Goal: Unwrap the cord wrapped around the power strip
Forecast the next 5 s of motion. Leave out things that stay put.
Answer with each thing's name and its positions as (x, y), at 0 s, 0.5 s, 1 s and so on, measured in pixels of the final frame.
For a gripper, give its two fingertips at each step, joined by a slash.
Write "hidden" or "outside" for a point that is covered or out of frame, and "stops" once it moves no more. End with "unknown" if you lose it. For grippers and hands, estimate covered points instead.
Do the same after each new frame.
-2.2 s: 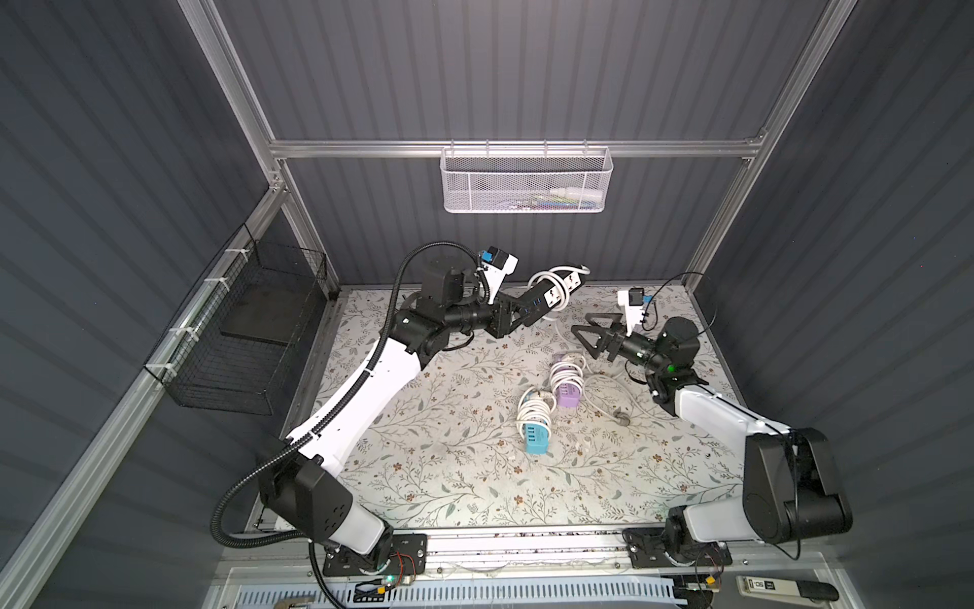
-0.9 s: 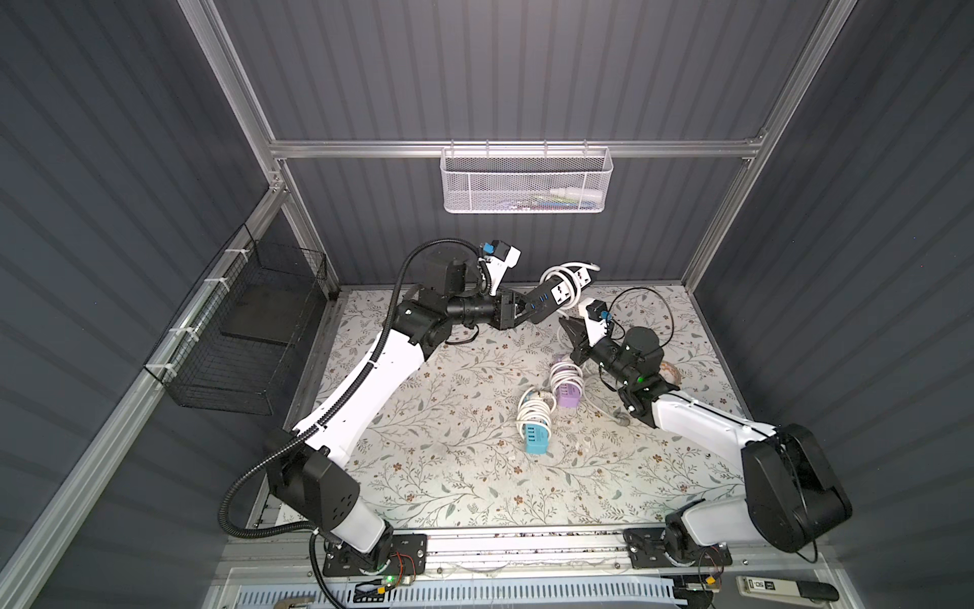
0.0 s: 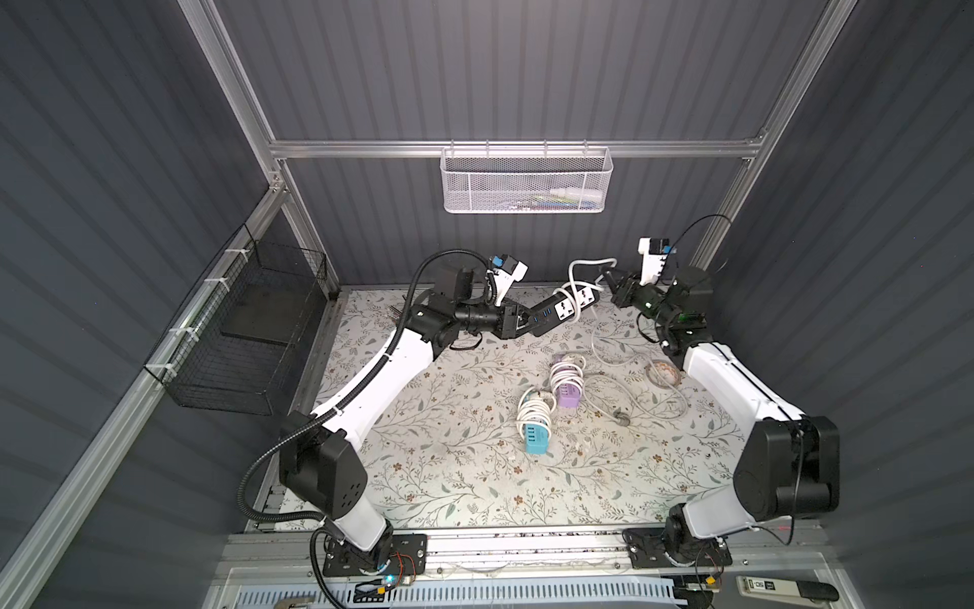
black power strip with white cord: (558, 309) (539, 301) (564, 310) (560, 319) (534, 321) (533, 289) (539, 284) (553, 293) (554, 300) (557, 295) (563, 300)
robot's left gripper: (538, 317)/(545, 320) (521, 312)/(530, 314) (534, 302)/(541, 304) (546, 349)/(553, 352) (520, 333)/(529, 335) (515, 293)/(525, 296) (523, 295)/(532, 297) (536, 304)/(544, 307) (537, 312)/(546, 316) (540, 302)/(549, 305) (546, 316)/(555, 316)
robot's right gripper: (604, 269)/(604, 269) (642, 304)/(643, 304) (616, 345)/(617, 346) (625, 281)/(626, 282) (675, 289)/(676, 289) (673, 359)/(674, 359) (634, 385)/(635, 385) (622, 382)/(627, 386) (620, 352)/(647, 368) (572, 349)/(598, 334) (564, 330)/(595, 310)

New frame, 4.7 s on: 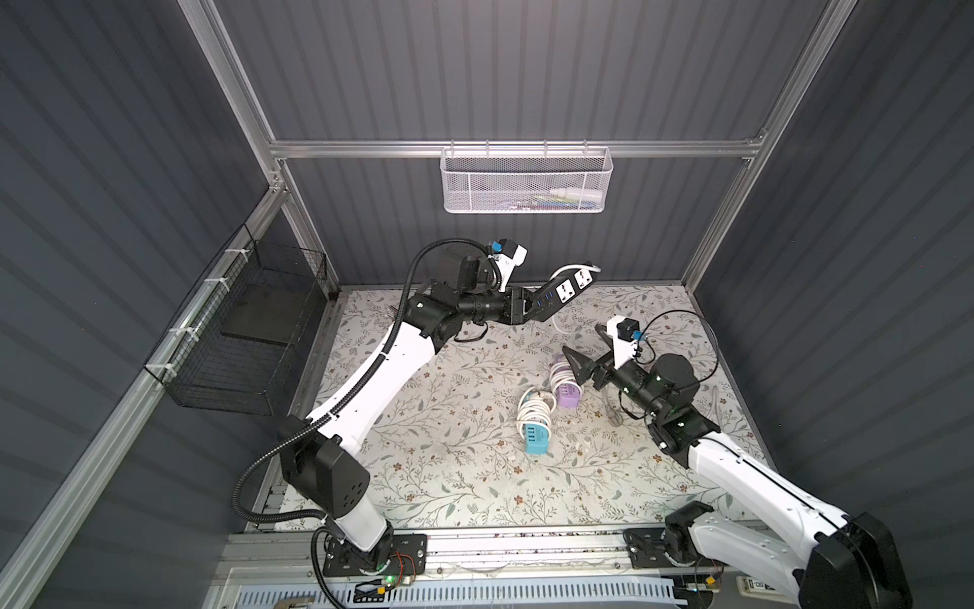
black power strip with white cord: (558, 292) (566, 303) (566, 303) (569, 299) (572, 301) (561, 310) (559, 306) (561, 299) (560, 307) (549, 322) (542, 323)
robot's left gripper: (541, 304)/(550, 305) (548, 319)/(557, 319) (547, 317)/(556, 316) (551, 308)/(560, 308) (552, 314)/(560, 313) (544, 329)/(552, 329) (535, 305)/(544, 306) (539, 307)/(548, 308) (548, 319)/(557, 322) (534, 330)/(543, 333) (523, 327)/(533, 330)
robot's right gripper: (564, 347)/(594, 325) (561, 328)/(590, 308) (559, 321)/(577, 308) (562, 312)/(562, 312) (594, 307)/(594, 307) (620, 275)/(621, 274) (655, 320)/(656, 320) (644, 366)/(645, 366) (622, 395)/(638, 403) (586, 363)/(621, 355) (555, 363)/(583, 331)

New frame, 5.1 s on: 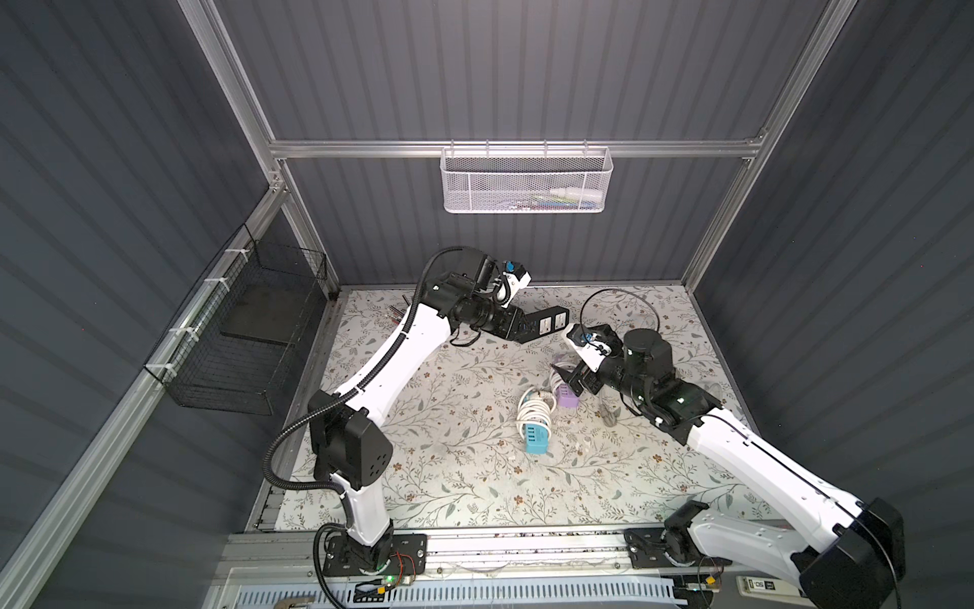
black power strip with white cord: (540, 323) (543, 330) (544, 336) (546, 338) (550, 338) (597, 319) (620, 310) (622, 313) (622, 318) stops
robot's left gripper: (522, 327)/(532, 331) (524, 332)/(533, 335) (521, 337)/(531, 341) (522, 329)/(531, 333) (524, 322)/(536, 327) (479, 280)/(516, 291) (478, 297)/(515, 310) (479, 307)/(516, 323) (478, 308)/(515, 323) (480, 312)/(517, 327) (480, 317)/(517, 328)
robot's right gripper: (552, 363)/(579, 329) (542, 351)/(564, 314) (535, 342)/(553, 309) (535, 345)/(544, 326) (539, 346)/(549, 328) (587, 330)/(604, 321) (616, 312)/(633, 312) (618, 335)/(634, 337) (616, 325)/(631, 327) (611, 331)/(634, 335) (608, 308)/(639, 315)

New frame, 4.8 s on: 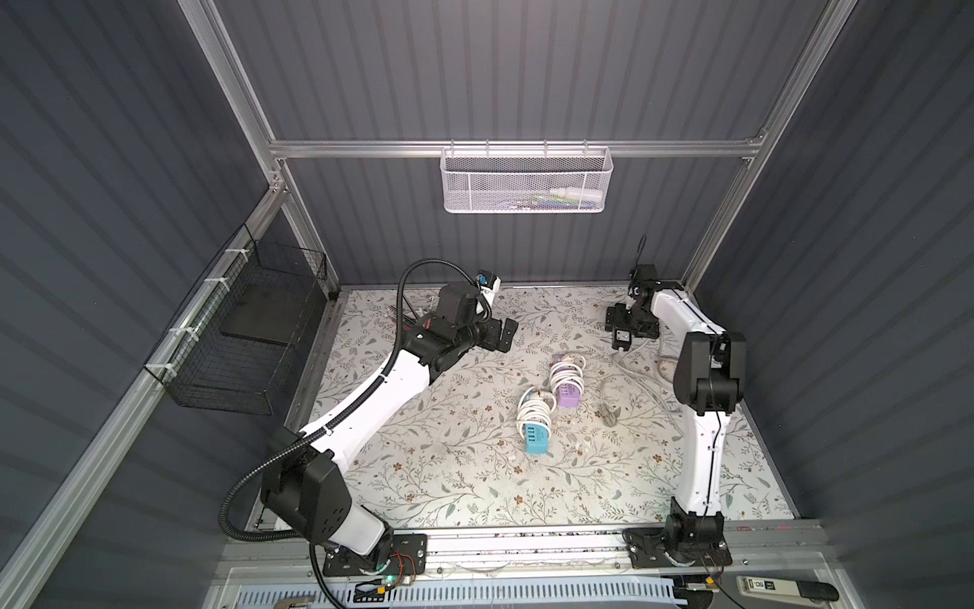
blue power strip with white cord: (536, 420) (536, 420) (536, 420) (536, 420) (538, 419) (539, 419) (538, 419) (544, 416) (546, 385) (550, 334) (538, 317)
robot's left gripper: (480, 313)/(517, 326) (481, 370)/(517, 375) (502, 441)/(533, 435) (524, 445)/(544, 435) (535, 450)/(550, 442) (538, 453)/(553, 444) (541, 447)/(553, 440) (544, 445)/(551, 441) (538, 422)/(549, 421) (528, 360)/(539, 364) (504, 335)/(513, 341)
robot's right gripper: (608, 328)/(639, 333) (604, 304)/(636, 308) (590, 326)/(624, 325) (590, 328)/(624, 326) (590, 328)/(624, 326) (590, 330)/(624, 328) (589, 332)/(623, 331) (587, 333)/(621, 331) (588, 336)/(622, 332) (581, 339)/(612, 328) (581, 343)/(613, 325)

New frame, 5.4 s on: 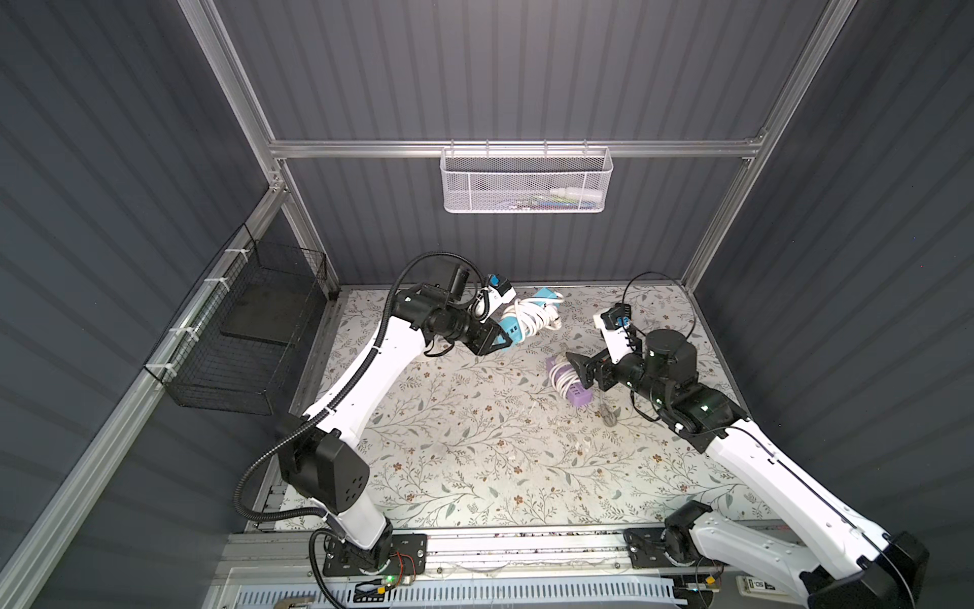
robot's right gripper: (566, 353)/(599, 331) (558, 333)/(577, 320) (555, 322)/(566, 313) (554, 317)/(560, 313) (556, 322)/(561, 319) (568, 318)/(572, 314) (561, 324)/(566, 320) (571, 322)/(575, 319) (564, 325)/(569, 322) (572, 323)/(577, 320) (564, 325)/(569, 323)

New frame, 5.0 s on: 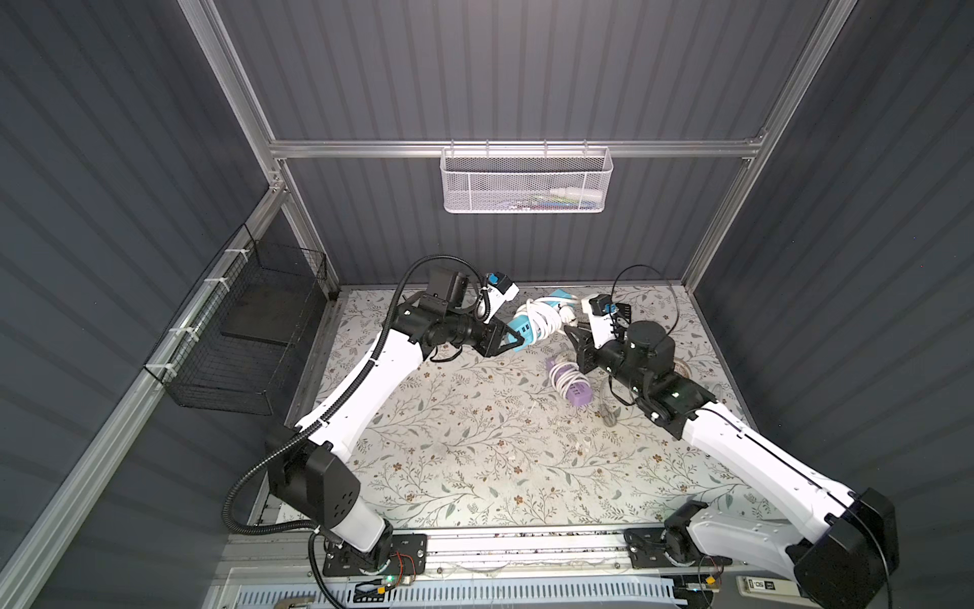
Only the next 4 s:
blue power strip with white cord: (539, 320) (545, 317) (540, 317) (548, 312) (542, 312) (543, 317) (538, 314) (538, 307) (558, 325)
robot's left gripper: (512, 334)/(520, 339) (517, 330)/(525, 335) (513, 330)/(521, 335) (519, 326)/(527, 332) (514, 327)/(522, 332) (522, 331)/(530, 336) (515, 331)/(524, 336) (512, 317)/(522, 322) (541, 343)/(548, 350)
robot's right gripper: (564, 325)/(569, 323) (570, 324)/(575, 322) (561, 332)/(565, 329) (575, 330)/(580, 327) (571, 334)/(574, 333) (593, 276)/(596, 276) (632, 284)/(634, 283) (607, 354)/(610, 355) (603, 302)/(605, 303)

